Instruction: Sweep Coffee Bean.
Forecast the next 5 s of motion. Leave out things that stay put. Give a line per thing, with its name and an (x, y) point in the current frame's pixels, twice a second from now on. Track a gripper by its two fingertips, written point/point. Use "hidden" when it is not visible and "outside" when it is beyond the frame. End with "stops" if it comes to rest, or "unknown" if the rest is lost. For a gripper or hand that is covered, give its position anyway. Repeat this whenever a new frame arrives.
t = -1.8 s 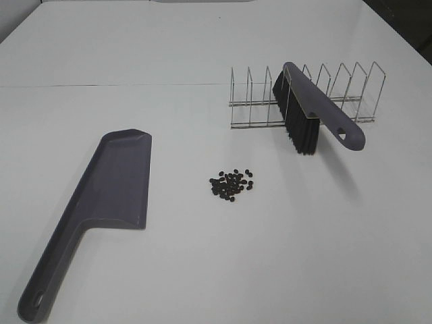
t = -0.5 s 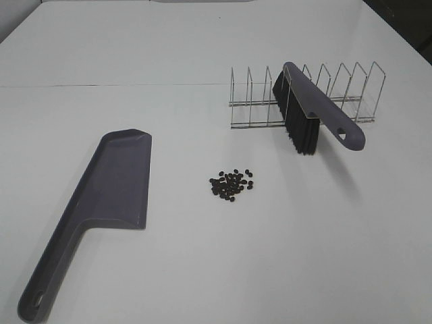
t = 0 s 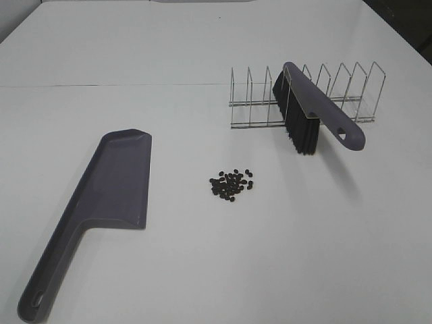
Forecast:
left gripper: outside outside outside outside outside outside outside outside (86, 251)/(17, 247) (81, 250)/(37, 245) (82, 247)/(53, 242)

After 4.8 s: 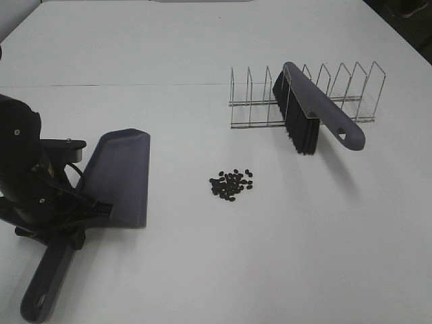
grey-purple dustpan: (97, 208) (106, 205) (116, 202) (120, 201) stops
grey-purple hand brush with black bristles: (313, 110) (313, 110) (313, 110) (313, 110) (313, 110) (313, 110) (313, 110) (313, 110) (313, 110) (315, 108) (339, 95)
left gripper: (78, 249)/(49, 244) (86, 244)/(58, 238) (95, 239)/(66, 231) (99, 237)/(70, 228) (99, 237)/(70, 228) (99, 238)/(70, 229) (98, 240)/(69, 232) stops
right gripper: outside outside outside outside outside outside (287, 93)/(342, 92) (278, 117)/(330, 112) (293, 116)/(319, 111) (302, 116)/(324, 111) (321, 102)/(348, 97)

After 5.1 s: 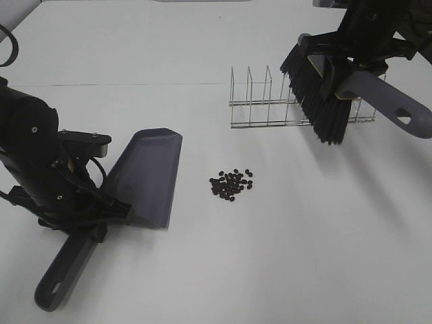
grey-purple dustpan: (121, 203) (129, 204) (136, 204) (141, 199) (146, 194) (150, 190) stops
grey-purple hand brush with black bristles: (345, 92) (355, 116) (360, 139) (339, 159) (318, 180) (283, 197) (204, 192) (172, 163) (211, 152) (265, 142) (299, 136)
dark coffee beans: (230, 185) (230, 185) (230, 185) (230, 185) (230, 185) (230, 185) hidden hidden (164, 178) stops
left gripper: (101, 242)/(72, 234) (107, 242)/(79, 234) (114, 241)/(86, 232) (116, 234)/(90, 224) (118, 226)/(94, 215) (119, 220)/(97, 208) (119, 220)/(96, 208) (118, 218)/(95, 207) (120, 218)/(97, 206) stops
right gripper: (327, 99)/(354, 94) (335, 125)/(363, 119) (339, 150)/(367, 144) (318, 168)/(346, 162) (298, 186)/(326, 179) (263, 199)/(291, 193) (182, 188)/(212, 187) (154, 165)/(183, 166) (196, 166)/(223, 163) (248, 154)/(275, 146) (279, 142)/(307, 135)

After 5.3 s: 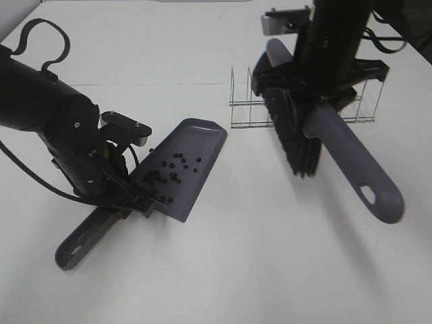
grey-purple dustpan: (153, 189) (152, 190) (151, 193) (150, 195) (149, 196) (148, 198) (147, 199) (128, 191) (117, 183) (115, 178) (117, 178)
grey-purple hand brush with black bristles: (321, 132) (378, 146) (374, 149) (365, 135) (358, 126) (352, 118) (349, 113) stops
dark coffee beans: (166, 177) (166, 178) (165, 181) (164, 183) (163, 184) (162, 185) (160, 186) (139, 175) (126, 169) (122, 168) (123, 168)
left gripper: (124, 219)/(101, 207) (125, 220)/(101, 208) (124, 225)/(100, 212) (123, 227)/(99, 214) (122, 229)/(98, 216) (121, 231)/(96, 218) (122, 233)/(96, 222) (108, 227)/(81, 219) (98, 220)/(71, 214) (98, 216)/(71, 211) (108, 210)/(65, 207)
right gripper: (299, 134)/(329, 127) (362, 161)/(390, 154) (358, 162)/(385, 156) (349, 144)/(374, 138) (341, 133)/(366, 129) (333, 123)/(359, 119) (325, 107)/(360, 105) (324, 73)/(362, 76) (336, 73)/(377, 78) (352, 42)/(397, 48) (380, 50)/(428, 57)

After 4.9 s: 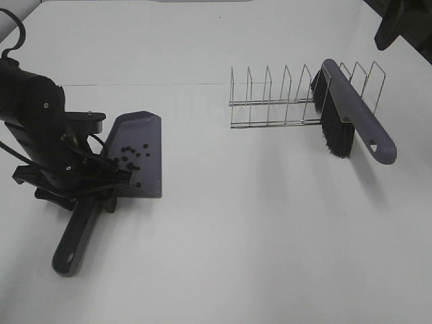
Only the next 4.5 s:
left gripper: (111, 213)/(70, 210) (83, 196)/(34, 191) outside outside outside outside outside outside outside outside

